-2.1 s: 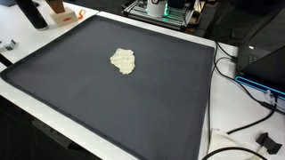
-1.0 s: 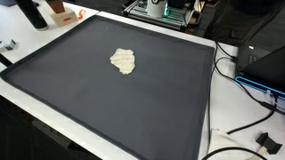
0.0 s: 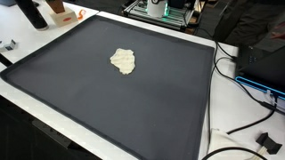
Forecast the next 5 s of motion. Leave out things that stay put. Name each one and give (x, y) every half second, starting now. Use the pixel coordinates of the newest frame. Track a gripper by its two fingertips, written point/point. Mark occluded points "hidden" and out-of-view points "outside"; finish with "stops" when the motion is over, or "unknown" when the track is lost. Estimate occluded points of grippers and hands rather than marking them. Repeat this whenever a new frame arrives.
white dough scraper: hidden hidden hidden hidden hidden (135, 4) (129, 11) (127, 19) (122, 23) (120, 27) (119, 28)
gripper: outside outside outside outside outside (135, 5)/(136, 6) (127, 17)/(128, 17) (126, 23)/(126, 23) (121, 27)/(121, 28) (119, 30)/(120, 31) (119, 31)/(119, 32)

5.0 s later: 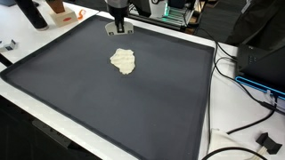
white dough scraper: (119, 28) (119, 28) (122, 27) (129, 20) (134, 14) (136, 16) (135, 19) (133, 23) (130, 29) (128, 34) (128, 36)
gripper: (119, 31)/(119, 32) (119, 31)/(119, 32) (122, 30)/(122, 31) (130, 23)/(131, 23) (136, 17)/(137, 17) (137, 21)/(138, 21) (138, 24)/(139, 24) (135, 29)/(136, 28) (133, 35)/(134, 34) (131, 38)/(132, 38) (131, 40)/(131, 40)

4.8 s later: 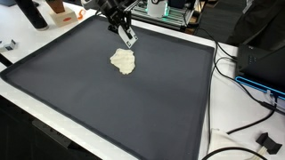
white dough scraper: (128, 36) (128, 37) (127, 37) (125, 36) (125, 32) (126, 22) (132, 10) (131, 9) (127, 13) (122, 18) (117, 30)
gripper: (131, 40)/(131, 39) (131, 41)/(132, 41) (131, 41)/(131, 41) (127, 42)/(127, 41) (127, 38)/(127, 38) (126, 28)/(126, 28) (132, 14)/(132, 14) (136, 9)/(137, 9) (135, 9)/(135, 10) (122, 24)/(123, 24) (116, 36)/(117, 37)

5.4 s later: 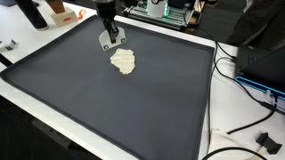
white dough scraper: (112, 39) (114, 43) (115, 46) (115, 46) (116, 47) (116, 47) (116, 47) (115, 47) (113, 48) stops
gripper: (113, 42)/(113, 43) (113, 49)/(113, 49) (116, 50)/(116, 50) (117, 50)/(117, 50) (117, 50)/(117, 50) (117, 50)/(118, 50) (117, 50)/(118, 50) (116, 51)/(116, 51) (112, 52)/(113, 52) stops

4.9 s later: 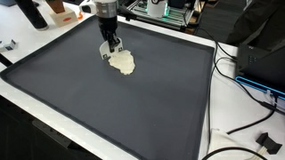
white dough scraper: (111, 48) (114, 47) (117, 45) (119, 44) (118, 45) (114, 47) (111, 48) (110, 48) (111, 47) (114, 46) (117, 44)
gripper: (112, 52)/(112, 52) (114, 50)/(115, 50) (118, 48)/(118, 48) (120, 47)/(120, 47) (119, 47)/(119, 48) (115, 50)/(115, 50) (111, 52)/(111, 52) (111, 51)/(111, 52) (112, 51)/(113, 51) (115, 49)/(115, 49) (118, 48)/(118, 48)

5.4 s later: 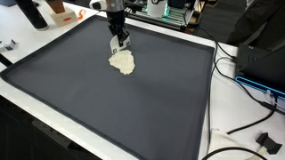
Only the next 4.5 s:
white dough scraper: (120, 43) (123, 40) (127, 37) (130, 32) (130, 22) (129, 11) (130, 4) (130, 2) (128, 2) (126, 3)
gripper: (121, 46)/(121, 46) (124, 43)/(124, 44) (128, 40)/(128, 40) (130, 34)/(130, 35) (129, 26)/(130, 26) (129, 16)/(130, 16) (130, 8)/(130, 9) (130, 6)/(130, 6) (128, 7)/(128, 7) (125, 9)/(125, 10)

